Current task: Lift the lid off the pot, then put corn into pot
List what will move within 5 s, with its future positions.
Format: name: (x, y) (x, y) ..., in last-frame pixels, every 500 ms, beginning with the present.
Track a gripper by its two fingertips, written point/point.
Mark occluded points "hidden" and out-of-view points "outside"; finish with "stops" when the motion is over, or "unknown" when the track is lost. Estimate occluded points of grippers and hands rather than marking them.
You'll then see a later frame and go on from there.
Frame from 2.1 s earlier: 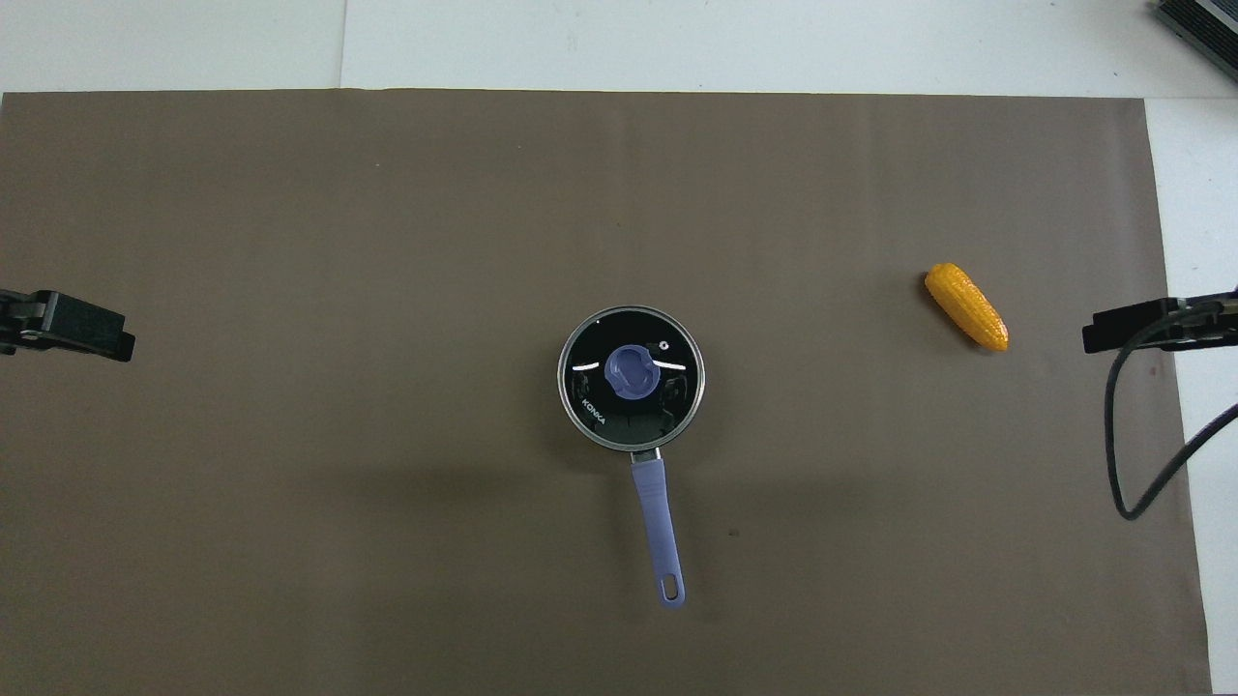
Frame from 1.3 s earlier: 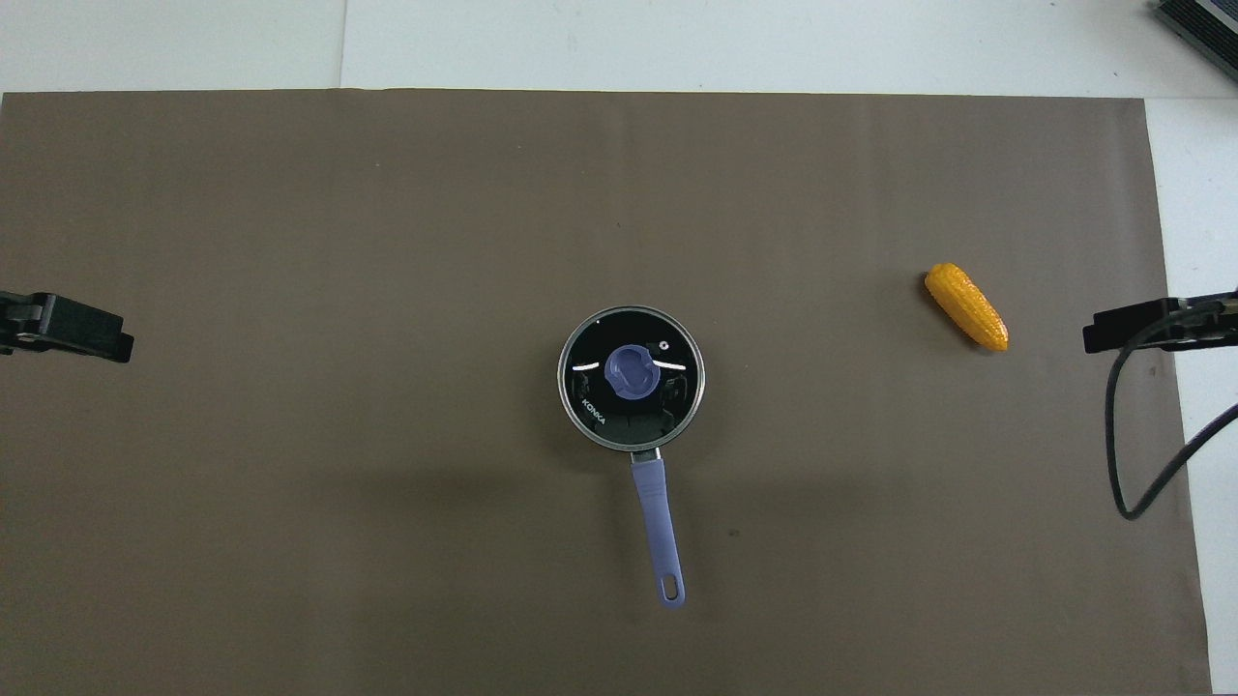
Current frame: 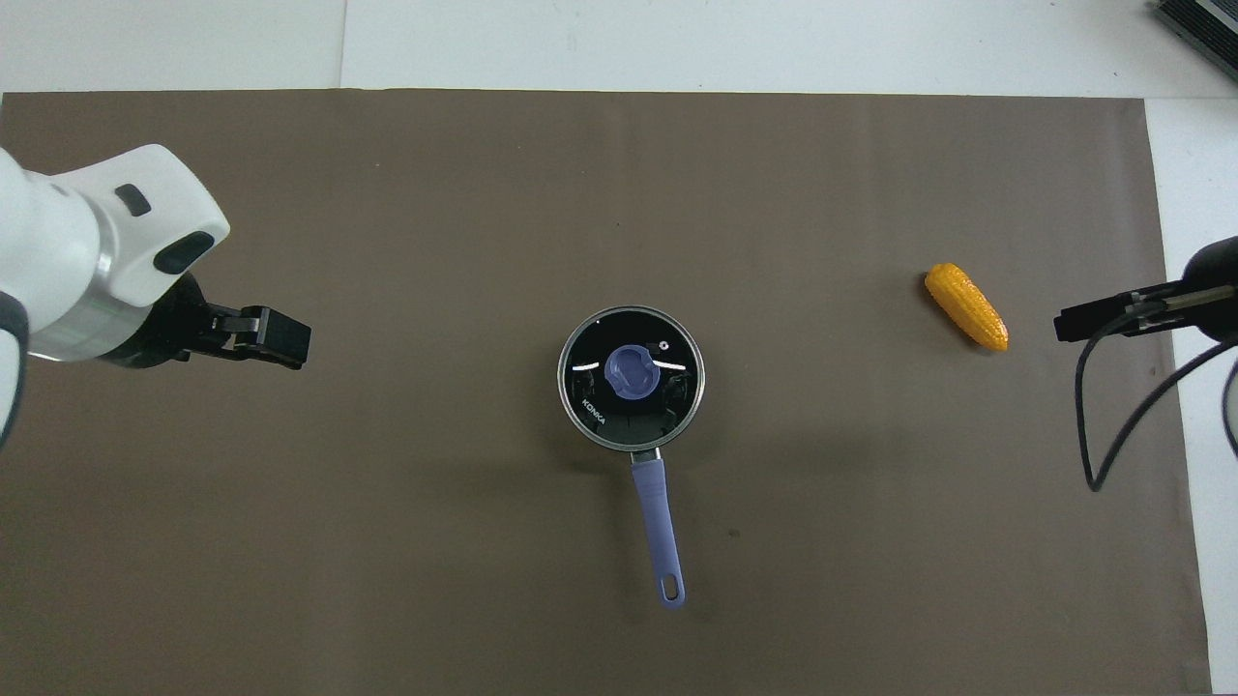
glass lid with blue knob: (631, 377) (631, 377) (631, 377) (631, 377) (631, 377) (631, 377) (631, 377) (630, 373) (627, 361) (520, 298) (321, 278)
yellow corn cob: (965, 307) (965, 307) (965, 307) (965, 306) (967, 301) (983, 294) (1029, 296) (1087, 307) (1117, 321) (1014, 330) (743, 368)
robot's left gripper: (360, 341)/(258, 344) (477, 322)/(387, 342) (575, 335)/(494, 358) (642, 349)/(565, 371) (655, 353)/(580, 374) (663, 364)/(591, 383) (655, 365)/(597, 380) (650, 363)/(600, 376) (611, 312)/(557, 330) (484, 266)/(424, 277) (327, 264)/(264, 264)
robot's right gripper: (1107, 279)/(1027, 304) (1029, 247)/(972, 288) (978, 259)/(937, 305) (965, 275)/(941, 302) (967, 279)/(945, 292) (990, 265)/(963, 273) (1039, 271)/(1009, 277) (1103, 280)/(1068, 287) (1107, 292)/(1070, 297) (942, 304)/(905, 305) (737, 340)/(704, 339)

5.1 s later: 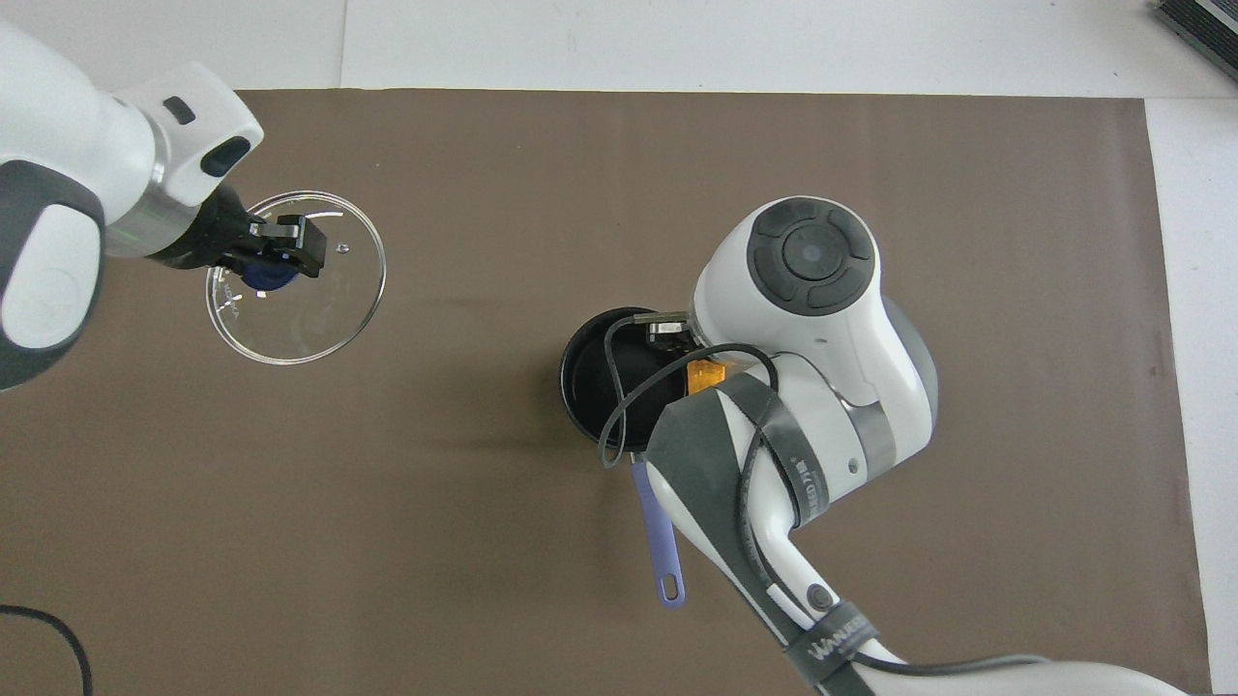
glass lid with blue knob: (296, 276) (188, 301) (152, 338) (169, 374) (193, 403) (214, 420) (228, 429) stops
yellow corn cob: (708, 373) (651, 377) (628, 381) hidden hidden hidden (629, 389) stops
robot's left gripper: (307, 265)/(243, 264) (185, 286)/(120, 280) (141, 332)/(80, 325) (172, 368)/(116, 362) (197, 399)/(145, 394) (226, 423)/(178, 418) (232, 418)/(161, 410) (218, 375)/(142, 369) (256, 353)/(175, 349) (199, 338)/(106, 333) (147, 347)/(43, 341)
robot's right gripper: (722, 343)/(689, 343) (662, 352)/(632, 353) (643, 350)/(614, 352) (638, 357)/(609, 360) (643, 366)/(616, 370) (662, 357)/(598, 367) (717, 315)/(639, 316) (885, 283)/(795, 274) (1113, 306)/(1004, 295) (1208, 339)/(1091, 326) (1211, 347)/(1097, 345)

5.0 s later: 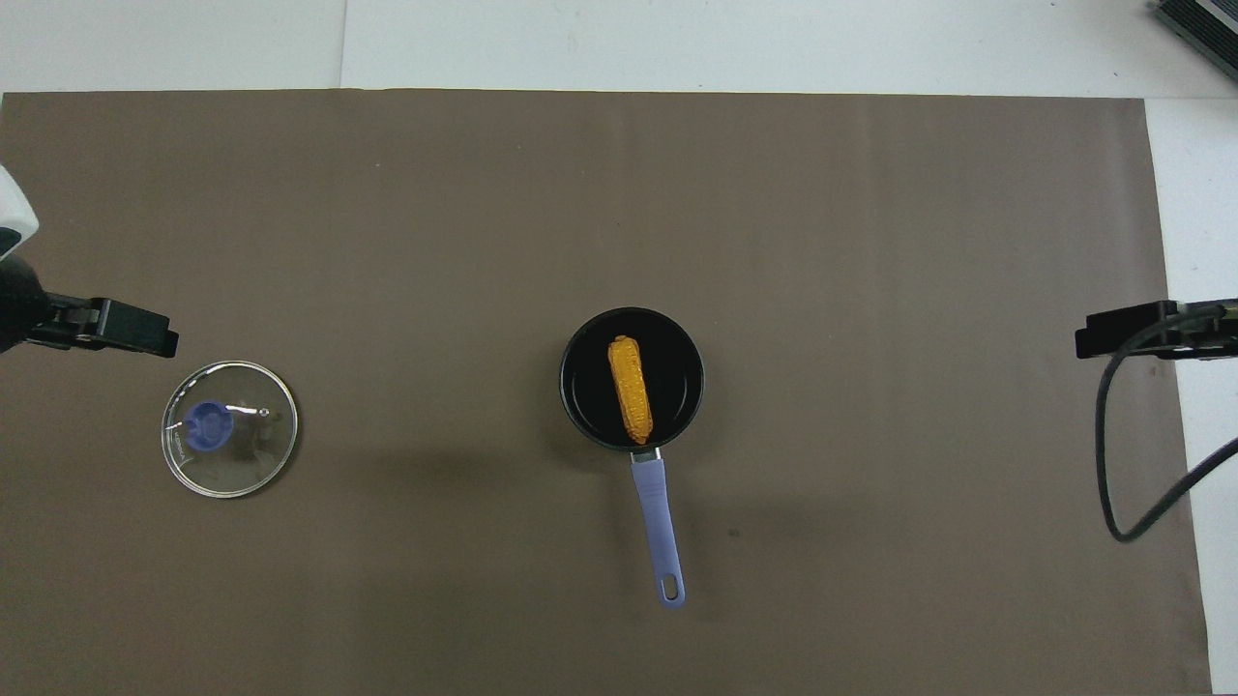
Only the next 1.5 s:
robot's left gripper: (148, 347)/(44, 340) (123, 360)/(13, 352) (111, 372)/outside (105, 372)/outside

